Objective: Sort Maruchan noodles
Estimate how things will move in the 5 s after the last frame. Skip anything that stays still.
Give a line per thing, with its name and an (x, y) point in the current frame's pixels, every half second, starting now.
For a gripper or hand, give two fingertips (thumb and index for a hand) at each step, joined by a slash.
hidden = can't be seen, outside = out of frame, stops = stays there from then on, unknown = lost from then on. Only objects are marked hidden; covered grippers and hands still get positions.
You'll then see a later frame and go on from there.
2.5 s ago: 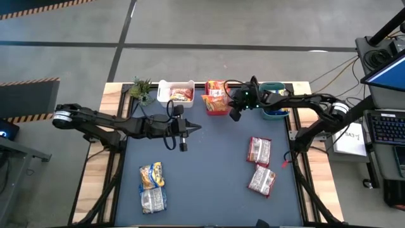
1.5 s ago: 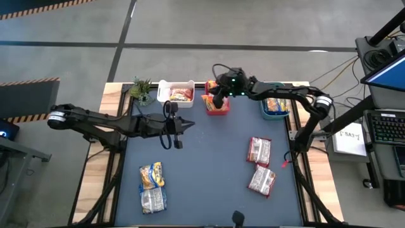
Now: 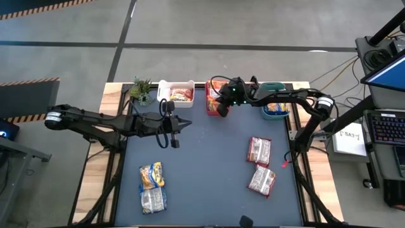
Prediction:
dark red noodle packet: (259, 151) (259, 151) (259, 151) (259, 151) (259, 151) (236, 152) (216, 154) (209, 153) stops
robot's left gripper: (192, 122)/(192, 122) (192, 121)/(192, 121) (192, 122)/(192, 122) (192, 122)/(192, 122) (192, 121)/(192, 121) (192, 122)/(192, 122) (194, 124)/(194, 124) (198, 153)/(198, 153) (198, 155)/(198, 155) stops
robot's right gripper: (216, 101)/(216, 101) (223, 98)/(223, 98) (245, 136)/(245, 136) (265, 150)/(265, 150) (230, 142)/(230, 142) (267, 146)/(267, 146) (225, 141)/(225, 141) (236, 145)/(236, 145) (225, 149)/(227, 146) (215, 153)/(219, 147) (209, 154)/(211, 151)

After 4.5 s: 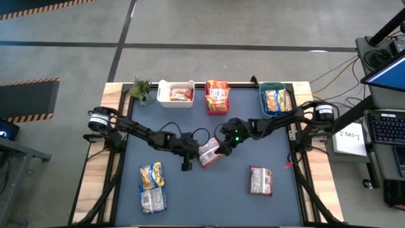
dark red noodle packet: (211, 152) (209, 151) (207, 149) (205, 143) (196, 113) (183, 93) (177, 88) (178, 91) (180, 92) stops
robot's left gripper: (197, 156)/(197, 156) (197, 156)/(197, 156) (196, 155)/(196, 155) (190, 137)/(190, 137) (171, 116)/(171, 116) (166, 111)/(166, 111) (160, 106)/(160, 106) stops
robot's right gripper: (215, 153)/(219, 147) (209, 154)/(211, 151) (209, 153)/(210, 151) (208, 146)/(209, 144) (199, 121)/(200, 117) (187, 89)/(188, 84) (185, 86)/(186, 81) (187, 91)/(188, 83) (185, 98)/(185, 90) (179, 92)/(179, 91) (180, 97)/(180, 97)

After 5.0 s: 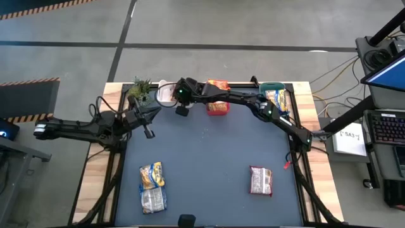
blue and yellow noodle packet: (152, 175) (152, 175) (152, 175) (154, 171) (157, 167) (179, 145) (183, 142) stops
robot's left gripper: (161, 107)/(161, 107) (166, 110)/(166, 110) (176, 131)/(176, 131) (158, 171)/(158, 171) (158, 168)/(158, 168) (171, 155)/(171, 155) (175, 146)/(175, 146) (175, 145)/(175, 145) (175, 144)/(175, 144) (174, 145)/(174, 145) (170, 145)/(170, 145)
robot's right gripper: (180, 97)/(180, 97) (185, 109)/(185, 109) (193, 125)/(193, 125) (202, 124)/(202, 124) (204, 124)/(204, 124) (204, 125)/(204, 125) (205, 126)/(206, 123) (203, 128)/(207, 124) (201, 131)/(205, 127) (199, 138)/(203, 134) (194, 141)/(199, 138)

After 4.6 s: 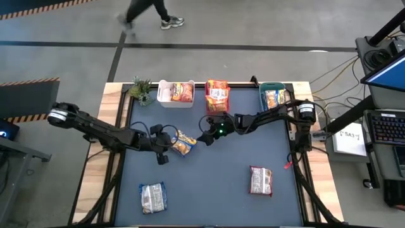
robot's left gripper: (173, 145)/(173, 145) (171, 145)/(171, 145) (171, 146)/(171, 146) (173, 146)/(173, 146) (173, 146)/(173, 146) (172, 147)/(172, 147) (172, 140)/(174, 144) (172, 130)/(176, 139) (178, 132)/(182, 140) (180, 135)/(182, 141) (180, 135)/(182, 140)
robot's right gripper: (198, 139)/(202, 135) (192, 143)/(197, 140) (188, 146)/(192, 142) stops

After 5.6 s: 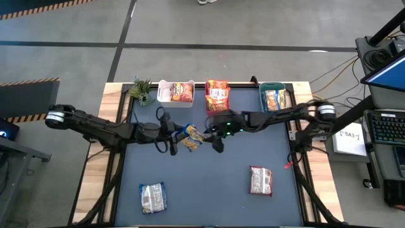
blue and yellow noodle packet: (192, 137) (213, 123) (233, 109) (254, 95) (266, 94) (270, 94) (270, 95) (270, 97) stops
hand on the left: outside outside outside outside outside outside outside (28, 16)/(39, 22) (16, 30)/(30, 32) (8, 49)/(19, 54) outside
hand on the right: outside outside outside outside outside outside outside (42, 8)/(52, 22) (34, 20)/(40, 34) (22, 43)/(33, 56) outside
robot's left gripper: (187, 129)/(189, 134) (206, 116)/(208, 121) (226, 98)/(229, 103) (245, 90)/(248, 95) (256, 89)/(259, 92) (259, 88)/(263, 91) (260, 90)/(263, 93) (259, 90)/(263, 94) (256, 93)/(260, 97) (255, 95)/(256, 96) (258, 93)/(258, 93)
robot's right gripper: (203, 140)/(203, 134) (224, 138)/(223, 130) (240, 134)/(238, 125) (248, 135)/(245, 126) stops

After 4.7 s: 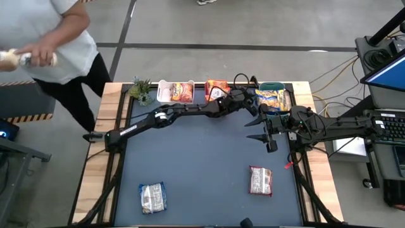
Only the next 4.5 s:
robot's left gripper: (257, 95)/(257, 95) (258, 84)/(258, 84) (241, 85)/(241, 85) (219, 106)/(219, 106) (203, 114)/(203, 114) (203, 114)/(203, 114) (203, 115)/(203, 115) (203, 115)/(203, 115) (203, 116)/(203, 116) (194, 148)/(194, 148)
robot's right gripper: (247, 136)/(245, 127) (245, 133)/(244, 125) (245, 134)/(244, 127) (243, 116)/(244, 113) (248, 102)/(248, 102) (252, 100)/(252, 100) (258, 96)/(258, 96) (264, 99)/(264, 99) (263, 99)/(263, 99) (251, 103)/(251, 103)

